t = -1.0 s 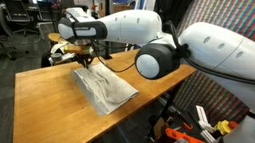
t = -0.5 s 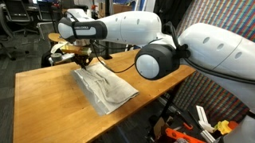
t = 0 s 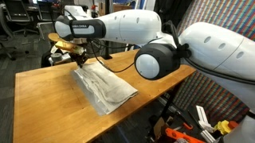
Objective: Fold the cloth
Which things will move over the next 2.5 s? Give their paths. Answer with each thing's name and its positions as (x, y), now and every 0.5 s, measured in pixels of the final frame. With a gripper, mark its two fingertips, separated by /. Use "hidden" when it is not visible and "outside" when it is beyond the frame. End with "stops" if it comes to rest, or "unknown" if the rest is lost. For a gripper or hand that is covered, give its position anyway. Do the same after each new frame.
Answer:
gripper: (82, 67)/(80, 67) (83, 67)/(81, 67) (86, 68)/(79, 67) (88, 61)/(74, 60) (92, 56)/(77, 58) (98, 56)/(83, 58)

